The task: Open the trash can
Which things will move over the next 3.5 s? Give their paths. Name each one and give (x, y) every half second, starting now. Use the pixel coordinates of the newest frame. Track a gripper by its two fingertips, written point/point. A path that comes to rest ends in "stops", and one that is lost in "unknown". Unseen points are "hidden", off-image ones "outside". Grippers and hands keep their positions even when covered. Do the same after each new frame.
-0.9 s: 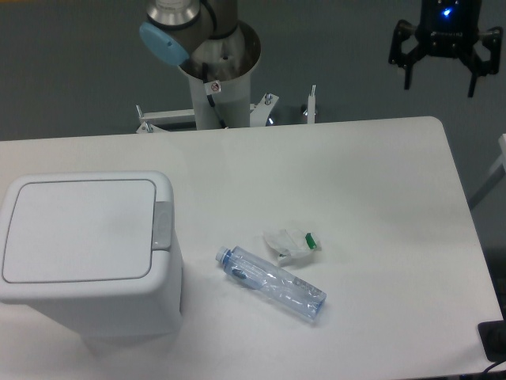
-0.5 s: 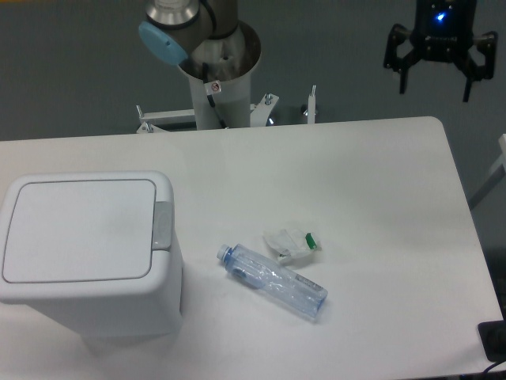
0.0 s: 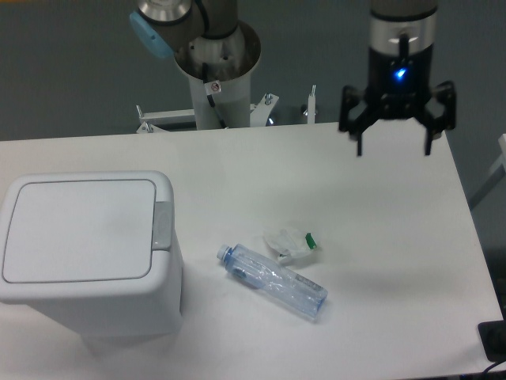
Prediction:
white trash can lid: (79, 230) (79, 230) (79, 230) (79, 230) (73, 225) (42, 210) (6, 215) (6, 215)
gripper: (429, 146)/(368, 146) (324, 201)/(265, 204) (256, 227)/(198, 226) (231, 233)/(172, 230) (223, 235)/(165, 231) (223, 234)/(166, 231) (230, 233)/(168, 229) (370, 194)/(313, 208)

